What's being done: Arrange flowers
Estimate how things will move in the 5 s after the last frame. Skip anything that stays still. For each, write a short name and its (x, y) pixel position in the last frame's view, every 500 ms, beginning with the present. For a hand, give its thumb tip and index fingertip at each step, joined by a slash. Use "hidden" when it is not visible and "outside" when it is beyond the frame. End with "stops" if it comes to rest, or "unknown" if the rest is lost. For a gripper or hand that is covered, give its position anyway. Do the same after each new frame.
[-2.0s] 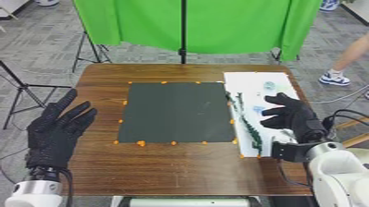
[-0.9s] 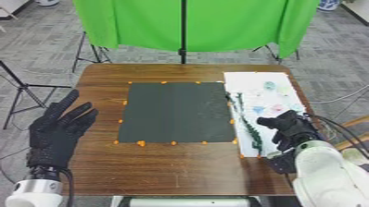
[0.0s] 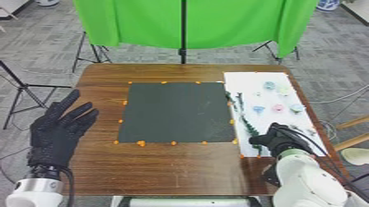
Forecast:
green fern leaf: (253, 135) (253, 135) (255, 134) (257, 133) (259, 132) (249, 121) (198, 114) (155, 117) (161, 116) (157, 121) (154, 119)
left hand: (77, 92)/(91, 105) (78, 90)/(91, 102) (76, 89)/(90, 102) (75, 89)/(89, 102) (74, 89)/(88, 101) (74, 87)/(88, 99) (78, 78)/(91, 92) (82, 63)/(94, 76) (124, 52)/(130, 64) (127, 36)/(135, 53) (116, 24)/(127, 43)
right hand: (250, 140)/(264, 147) (248, 145)/(259, 149) (252, 144)/(262, 147) (257, 143)/(264, 145) (261, 142)/(266, 143) (251, 132)/(257, 132) (203, 121)/(208, 120) (160, 122)/(163, 119) (164, 121)/(167, 118) (163, 124)/(167, 121) (159, 124)/(163, 120)

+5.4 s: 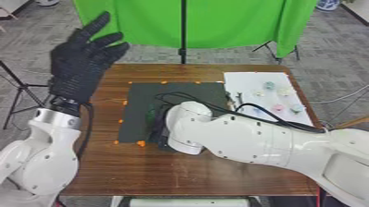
green fern leaf: (152, 117) (146, 120) (143, 123) (148, 123) stops
left hand: (107, 15)/(121, 36) (94, 26)/(109, 45) (84, 34)/(99, 52) (84, 33)/(100, 50) (82, 35)/(96, 52) (78, 42)/(90, 57) (65, 58)/(79, 73) (55, 67)/(71, 82) (46, 75)/(63, 89) (47, 77)/(63, 91) (50, 78)/(66, 91)
right hand: (157, 123)/(160, 119) (154, 122)/(157, 117) (151, 120)/(154, 117) (148, 119)/(151, 122) (147, 118)/(151, 123) (138, 115)/(143, 125) (138, 105)/(149, 110) (195, 102)/(207, 110) (264, 102)/(277, 116) (285, 117)/(297, 127) (295, 136)/(305, 139)

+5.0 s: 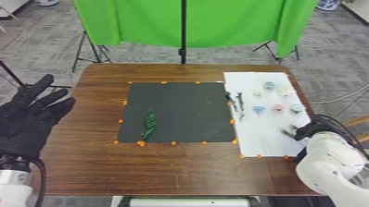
branching sprig with small buds: (300, 135) (300, 135) (299, 134) (291, 116) (255, 100) (221, 102) (190, 108) (172, 113) (170, 119) (171, 122) (171, 123)
left hand: (50, 78)/(66, 91) (52, 78)/(68, 91) (52, 78)/(68, 92) (51, 78)/(67, 92) (49, 76)/(66, 90) (55, 67)/(72, 82) (64, 57)/(79, 72) (70, 51)/(85, 67) (74, 53)/(88, 69) (73, 57)/(87, 73) (70, 62)/(84, 77)
right hand: (295, 136)/(305, 139) (297, 135)/(306, 140) (299, 134)/(306, 139) (293, 114)/(300, 118) (256, 97)/(263, 102) (221, 97)/(229, 104) (189, 102)/(197, 109) (174, 108)/(181, 115) (171, 115)/(179, 122) (171, 115)/(180, 124) (174, 111)/(183, 124)

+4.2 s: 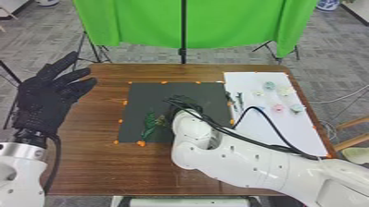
left hand: (75, 55)/(89, 71) (72, 59)/(86, 75) (69, 64)/(83, 79) (67, 64)/(81, 80) (67, 65)/(81, 80) (68, 66)/(81, 82) (68, 68)/(82, 83) (69, 69)/(82, 84) (71, 68)/(84, 83) stops
right hand: (170, 117)/(178, 124) (172, 113)/(181, 124) (175, 109)/(184, 124) (185, 120)/(193, 132) (177, 128)/(186, 135) (183, 120)/(193, 127) (192, 107)/(204, 117) (203, 99)/(216, 109) (220, 103)/(229, 110) (231, 105)/(238, 111) (233, 104)/(240, 110)

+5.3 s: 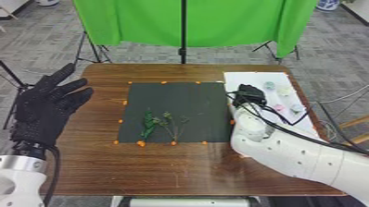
dark green forked sprig: (237, 103) (242, 99) (226, 92) (208, 121) (204, 124) (200, 127) (199, 127) (199, 128) (199, 128) (197, 128) (197, 129)
left hand: (72, 67)/(85, 82) (73, 68)/(86, 83) (73, 70)/(85, 85) (72, 71)/(85, 86) (73, 72)/(86, 86) (73, 72)/(86, 87) (71, 73)/(84, 87) (68, 73)/(81, 87) stops
right hand: (234, 104)/(240, 109) (238, 98)/(245, 103) (225, 90)/(232, 95) (208, 118)/(214, 125) (204, 120)/(211, 128) (201, 122)/(208, 130) (209, 124)/(217, 133) (219, 126)/(228, 136) (209, 132)/(219, 141) (200, 135)/(211, 143) (202, 125)/(213, 136)

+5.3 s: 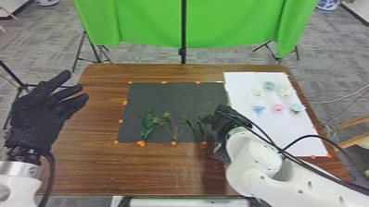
small blue flower: (259, 109) (259, 109) (259, 109) hidden hidden hidden (131, 108) (130, 108) hidden hidden (137, 121)
left hand: (68, 73)/(81, 87) (62, 73)/(76, 87) (61, 73)/(75, 87) (64, 73)/(78, 87) (65, 71)/(78, 85) (62, 55)/(77, 72) (58, 36)/(75, 55) (56, 19)/(76, 40) (56, 10)/(77, 34) (54, 6)/(75, 30) (52, 4)/(74, 28)
right hand: (202, 120)/(214, 132) (234, 105)/(246, 115) (254, 108)/(265, 112) (255, 113)/(262, 112) (250, 107)/(256, 106) (206, 107)/(210, 104) (152, 108)/(156, 104) (129, 109)/(131, 104) (128, 111)/(131, 106) (128, 112)/(133, 106) (128, 112)/(134, 106)

